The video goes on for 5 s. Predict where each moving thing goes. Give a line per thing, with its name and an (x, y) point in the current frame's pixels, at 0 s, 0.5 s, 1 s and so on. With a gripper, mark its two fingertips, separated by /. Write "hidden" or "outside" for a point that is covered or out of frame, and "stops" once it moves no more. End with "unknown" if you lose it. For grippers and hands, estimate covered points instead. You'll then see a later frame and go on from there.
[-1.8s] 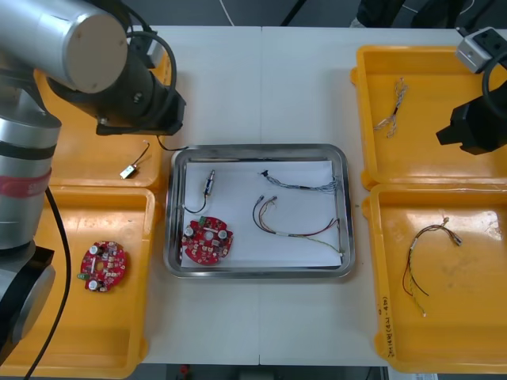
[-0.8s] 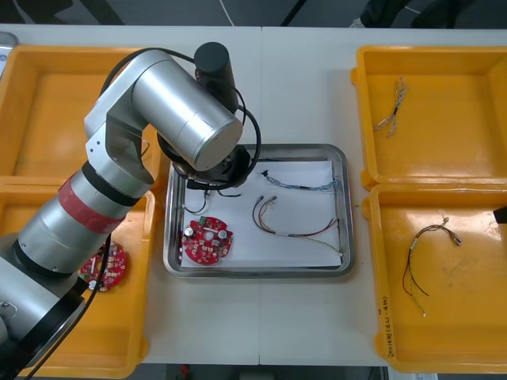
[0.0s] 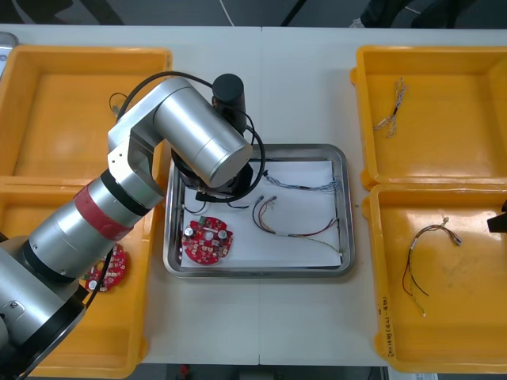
robot's left gripper: (236, 189)/(212, 184) (236, 188)/(212, 184) (229, 180)/(203, 176) (192, 144)/(164, 145) (138, 104)/(109, 109) (71, 125)/(41, 129) (48, 160)/(17, 162) (43, 198)/(12, 200) (39, 197)/(8, 199) stops
robot's right gripper: (489, 227)/outside (489, 227)/outside (489, 224)/outside (459, 225)/(486, 216) (411, 215)/(432, 199) (346, 218)/(360, 192) (295, 248)/(304, 219) (272, 268)/(276, 239) (263, 274)/(265, 246) (265, 281)/(265, 253) (262, 283)/(262, 256)

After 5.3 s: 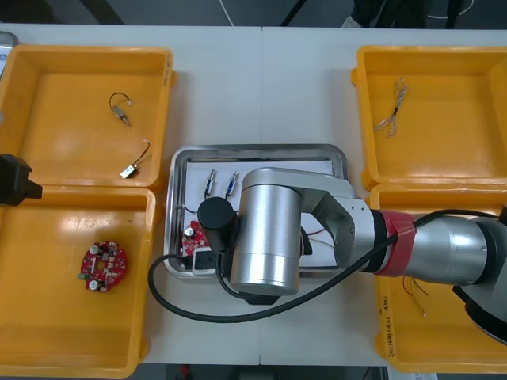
small solenoid with black lead: (233, 192) (233, 192) (233, 192) (233, 186) (232, 169) (237, 142) (237, 115) hidden hidden (245, 74) (249, 71)
paper-lined metal tray with parts: (259, 211) (259, 211) (259, 211) (259, 205) (257, 186) (261, 158) (259, 128) (260, 107) (261, 92) (265, 85) (270, 82)
small solenoid with black lead: (204, 191) (204, 191) (205, 191) (205, 185) (204, 169) (210, 142) (208, 116) (211, 97) (212, 83) (217, 74) (223, 70)
round red circuit board: (207, 241) (207, 241) (207, 241) (207, 234) (208, 216) (212, 186) (211, 156) (214, 135) (215, 120) (219, 110) (227, 108)
grey twisted wire harness: hidden (301, 184) (302, 185) (301, 179) (299, 161) hidden hidden hidden hidden (305, 66) (308, 64)
red, black and yellow wire harness: (292, 227) (292, 227) (292, 228) (292, 221) (290, 201) (293, 173) (291, 142) (291, 120) (292, 104) (295, 98) (301, 97)
robot's right gripper: (257, 287)/(257, 260) (259, 292)/(260, 265) (258, 282)/(258, 273) (256, 276)/(257, 267) (258, 250)/(258, 242) (262, 216)/(262, 209) (261, 187)/(261, 180) (262, 162)/(262, 156) (263, 145)/(263, 139) (265, 135)/(265, 129) (271, 137)/(272, 122)

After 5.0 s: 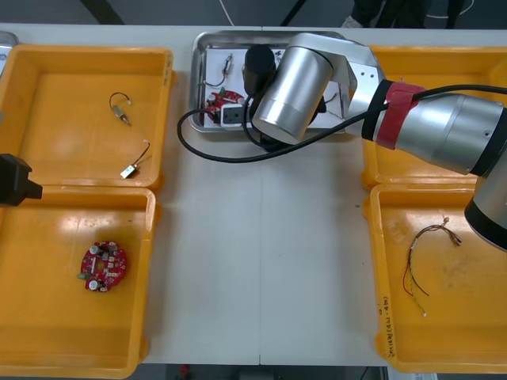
robot's right gripper: (271, 137)/(272, 122) (275, 144)/(277, 121) (280, 147)/(287, 125) (286, 143)/(305, 125) (293, 128)/(320, 121) (375, 138)/(404, 137) (442, 158)/(472, 162) (488, 196)/outside (500, 211)/outside (496, 212)/outside (489, 213)/outside

